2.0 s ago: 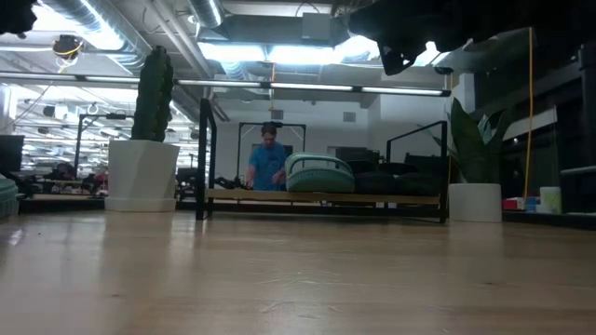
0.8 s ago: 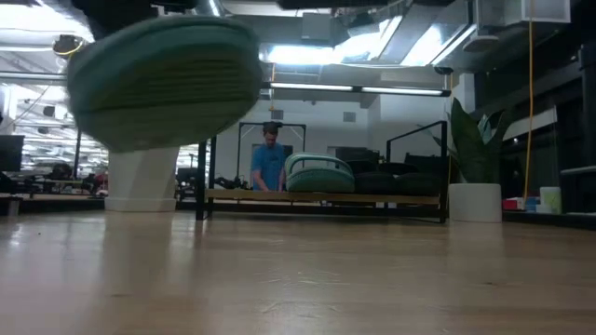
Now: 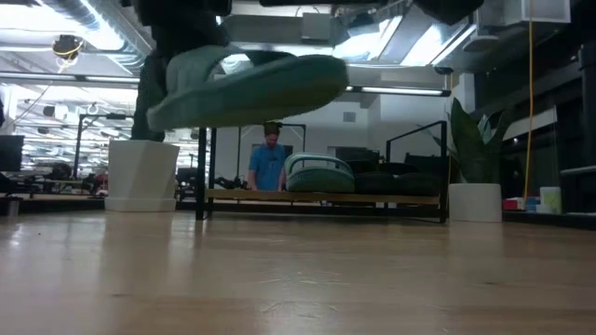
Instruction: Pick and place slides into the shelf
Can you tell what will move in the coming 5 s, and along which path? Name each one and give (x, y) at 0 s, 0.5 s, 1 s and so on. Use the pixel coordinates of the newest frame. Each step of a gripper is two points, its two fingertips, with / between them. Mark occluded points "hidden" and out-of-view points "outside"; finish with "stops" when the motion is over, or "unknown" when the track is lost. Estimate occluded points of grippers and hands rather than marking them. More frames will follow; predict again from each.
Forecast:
mint green slide sandal: (244, 87) (244, 52) (247, 47) (249, 46) (251, 41) (257, 31) (260, 24) (264, 22) (267, 24) (268, 38) (296, 63)
robot's left gripper: (224, 50)/(224, 50) (232, 6)/(232, 6) outside outside outside outside outside outside outside outside outside
robot's right gripper: outside (285, 25)/(279, 11) (283, 22)/(278, 7) (280, 13)/(278, 5) (284, 12)/outside outside outside outside outside outside (295, 6)/(294, 4)

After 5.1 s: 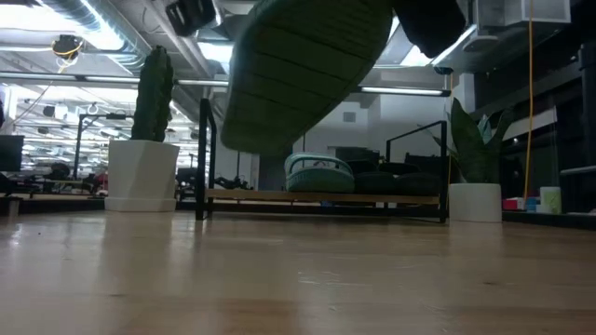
mint green slide sandal: (303, 68) (287, 61) (277, 85) (268, 109) (260, 131) (259, 145) (256, 149) (257, 150) (257, 157) (255, 163) (252, 167)
robot's left gripper: outside outside outside (168, 44)/(168, 44) (166, 68)/(166, 68) (178, 72)/(178, 72) (179, 73)/(179, 73) (179, 72)/(179, 72) (179, 66)/(179, 66) stops
robot's right gripper: (298, 8)/(298, 7) (283, 13)/(283, 12) (276, 29)/(277, 28) (270, 51)/(270, 50) (258, 97)/(258, 97) (254, 117)/(254, 116) (251, 119)/(251, 118) (253, 118)/(253, 118) (251, 130)/(252, 130) (247, 140)/(247, 138) (244, 141)/(245, 136)

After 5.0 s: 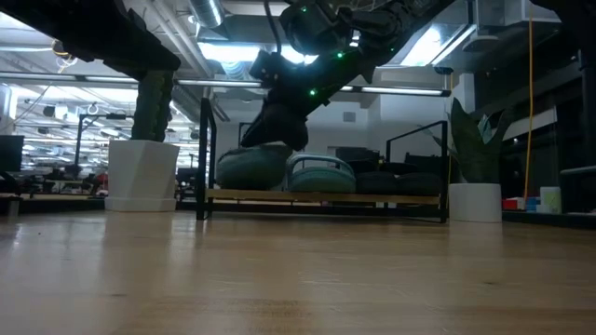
robot's left gripper: (179, 65)/(179, 65) (179, 65)/(179, 65) (180, 66)/(180, 66) (176, 1)/(176, 1) (184, 43)/(184, 43) (188, 52)/(188, 52) (164, 39)/(164, 39) (164, 60)/(164, 60) (159, 62)/(159, 62) (154, 60)/(154, 60) (149, 60)/(149, 60)
robot's right gripper: (244, 141)/(245, 136) (241, 137)/(243, 132) (239, 90)/(239, 89) (270, 65)/(270, 65) (286, 83)/(286, 83) (349, 43)/(349, 43) (396, 28)/(396, 28) (404, 49)/(404, 49) (420, 40)/(419, 40) (447, 48)/(447, 48) (451, 72)/(451, 72)

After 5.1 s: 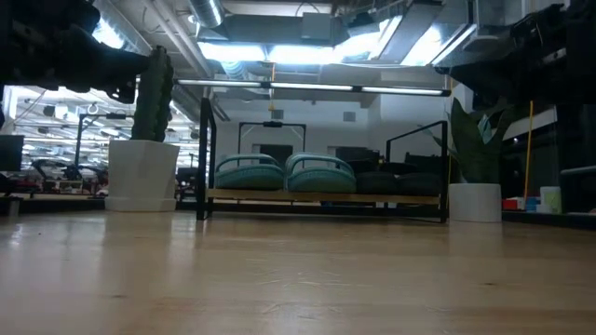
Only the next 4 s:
robot's right gripper: (451, 72)/(451, 72) (446, 79)/(444, 80) (446, 80)/(445, 81) (466, 83)/(464, 84) (492, 70)/(490, 71) (497, 68)/(494, 69) stops

